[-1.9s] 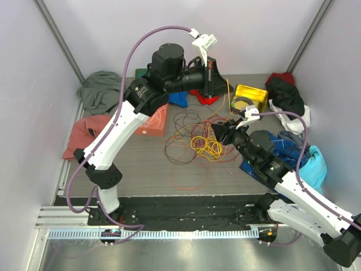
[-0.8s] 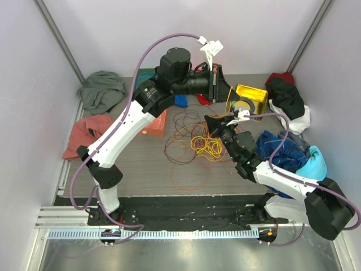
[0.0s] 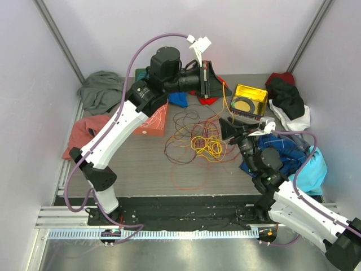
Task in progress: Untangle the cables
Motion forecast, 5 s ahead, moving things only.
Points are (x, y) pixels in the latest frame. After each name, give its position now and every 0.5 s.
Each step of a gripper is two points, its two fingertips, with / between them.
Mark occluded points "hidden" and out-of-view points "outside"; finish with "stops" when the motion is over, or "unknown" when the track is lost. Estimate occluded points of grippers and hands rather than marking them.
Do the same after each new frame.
short yellow cable: (222, 114) (225, 106) (226, 106) (222, 103) (219, 104) (219, 105) (224, 106) (230, 110) (231, 113) (228, 114) (226, 119)
robot's left gripper: (232, 93)/(232, 93) (247, 80)/(247, 80) (257, 94)/(257, 94) (249, 91)/(249, 91) (246, 82)/(246, 82) (246, 82)/(246, 82) (248, 85)/(248, 85) (245, 89)/(245, 89) (243, 87)/(243, 87) (249, 96)/(249, 96) (246, 101)/(247, 101)
robot's right gripper: (221, 118)/(229, 117) (208, 125)/(218, 123) (208, 118)/(216, 117) (211, 117)/(220, 115) (212, 122)/(222, 120) (203, 131)/(212, 127) (191, 135)/(200, 131) (199, 122)/(199, 122) (211, 127)/(220, 126) (209, 126)/(222, 126) (222, 116)/(224, 117)

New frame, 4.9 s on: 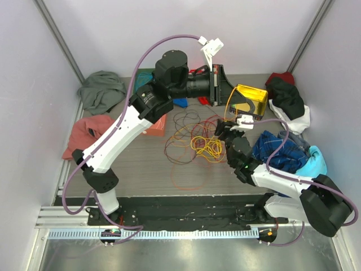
short yellow cable: (227, 115) (225, 128) (228, 118) (219, 120) (231, 124) (231, 111) (232, 103) (243, 97) (245, 95) (244, 96) (246, 98)
robot's left gripper: (247, 100)/(247, 100) (230, 113)/(231, 113) (187, 115)/(207, 118) (162, 114)/(184, 116) (157, 119)/(178, 123) (159, 134)/(180, 136) (164, 144)/(183, 145) (162, 144)/(182, 146) stops
robot's right gripper: (219, 119)/(229, 120) (233, 111)/(233, 111) (241, 92)/(242, 92) (234, 110)/(234, 110) (237, 113)/(237, 113) (246, 104)/(247, 104) (250, 86)/(251, 86) (261, 83)/(261, 83) (265, 78)/(266, 78) (263, 89)/(263, 89) (261, 92)/(267, 95)

